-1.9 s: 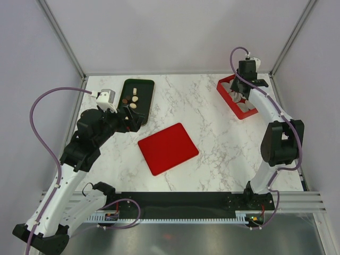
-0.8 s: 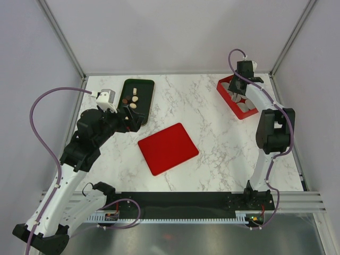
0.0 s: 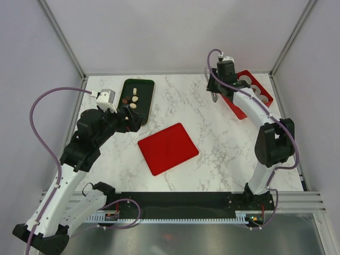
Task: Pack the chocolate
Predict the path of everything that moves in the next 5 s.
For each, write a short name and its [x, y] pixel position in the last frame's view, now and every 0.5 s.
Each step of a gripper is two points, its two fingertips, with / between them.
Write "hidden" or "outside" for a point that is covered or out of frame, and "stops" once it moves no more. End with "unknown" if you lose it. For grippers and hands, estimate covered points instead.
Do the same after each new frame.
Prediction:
metal tongs: [211, 85] [165, 105] [151, 122] [150, 124] [150, 125] [149, 128] [149, 129] [160, 117] [187, 105] [222, 104] [248, 104]
robot's right gripper: [208, 86]/[215, 87] [162, 108]/[169, 107] [147, 126]/[153, 124] [146, 129]/[152, 127] [146, 130]/[150, 128] [146, 132]/[151, 130] [147, 132]/[151, 130] [155, 120]/[158, 120] [196, 99]/[200, 99] [244, 99]/[247, 101] [247, 104]/[250, 106]

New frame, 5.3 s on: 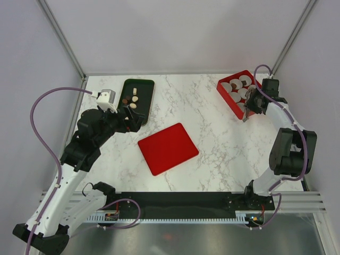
metal tongs: [248, 106] [247, 104] [246, 100] [210, 98] [171, 110] [146, 125] [142, 128] [142, 128] [143, 127] [158, 115] [203, 102]
square white chocolate: [126, 118] [126, 118] [126, 118] [126, 118] [126, 118] [126, 118] [126, 118] [126, 118] [126, 118] hidden [162, 92]
robot's right gripper: [245, 106]/[249, 108] [243, 106]/[248, 109] [244, 100]/[249, 103] [210, 96]/[216, 98] [157, 119]/[163, 118] [140, 128]/[147, 126] [140, 131]/[146, 128] [141, 130]/[147, 128] [142, 130]/[147, 127] [154, 120]/[159, 119] [198, 100]/[202, 101]

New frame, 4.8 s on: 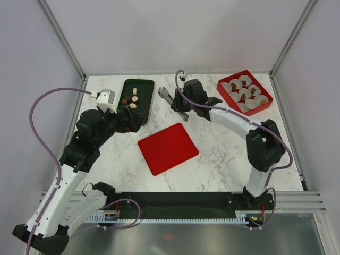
metal tongs: [173, 104] [239, 100] [244, 103] [248, 107] [252, 109] [252, 105] [215, 95] [171, 100] [149, 105] [147, 110] [146, 109]
square white chocolate: [162, 92] hidden hidden hidden hidden hidden hidden [252, 106] stops
robot's right gripper: [172, 107]/[177, 106] [235, 100]/[240, 102] [248, 110]/[253, 113] [249, 111]/[254, 114] [248, 111]/[255, 113] [248, 106]/[255, 110] [210, 96]/[217, 97] [166, 104]/[172, 103] [146, 109]/[154, 106] [145, 113]/[152, 111] [144, 112]/[150, 110]

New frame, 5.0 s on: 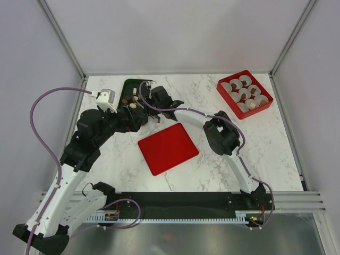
metal tongs: [146, 109] [147, 109] [154, 105] [203, 91] [239, 93] [238, 95] [234, 96] [233, 94] [232, 93] [226, 90] [178, 96]
round white chocolate: [135, 99] [136, 99] [142, 95] [197, 78] [234, 81] [231, 84] [227, 87] [227, 88] [227, 89] hidden [227, 89]
robot's right gripper: [144, 111]/[150, 110] [146, 112]/[151, 111] [154, 108]/[159, 107] [202, 93]/[207, 93] [236, 93]/[241, 95] [233, 95]/[237, 97] [231, 95]/[235, 97] [229, 94]/[235, 97] [229, 92]/[236, 96] [225, 91]/[232, 94] [174, 98]/[180, 97]

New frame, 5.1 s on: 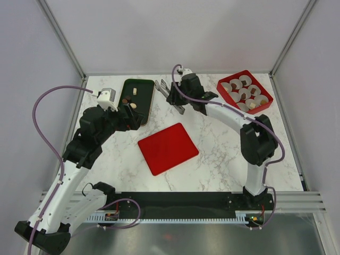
metal tongs: [170, 97] [142, 105] [143, 107] [142, 106] [141, 105] [146, 106] [159, 105] [202, 99] [239, 104] [243, 107] [241, 108]
rectangular white chocolate: [135, 91] [135, 91] [135, 91] [134, 90] [134, 89] [138, 91] [149, 92] [189, 81] hidden [239, 95] [236, 97]
robot's right gripper: [168, 99]/[175, 99] [141, 108]/[148, 107] [142, 110]/[149, 109] [138, 108]/[145, 108] [139, 108]/[144, 107] [145, 108]/[149, 107] [156, 109]/[160, 109] [205, 98]/[209, 98] [237, 105]/[242, 106] [240, 109]/[244, 111] [238, 109]/[242, 112]

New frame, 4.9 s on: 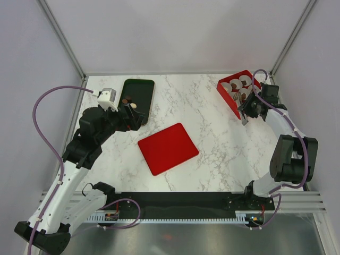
metal tongs: [241, 108] [241, 108] [241, 104] [199, 103] [162, 113] [150, 113] [147, 114] [147, 115] [148, 116] [150, 114] [161, 112]
oval white chocolate: [133, 106] [133, 106] [133, 106] [133, 106] [133, 106] [133, 106] [133, 106] [133, 106] [134, 106] [137, 104] [149, 101]
robot's right gripper: [238, 109]/[242, 112] [238, 109]/[243, 111] [238, 104]/[243, 107] [196, 103]/[202, 104] [158, 116]/[165, 114] [147, 116]/[153, 112] [147, 118]/[153, 114] [146, 119]/[152, 116] [148, 119]/[153, 117] [151, 119]/[155, 116] [160, 115]/[164, 113]

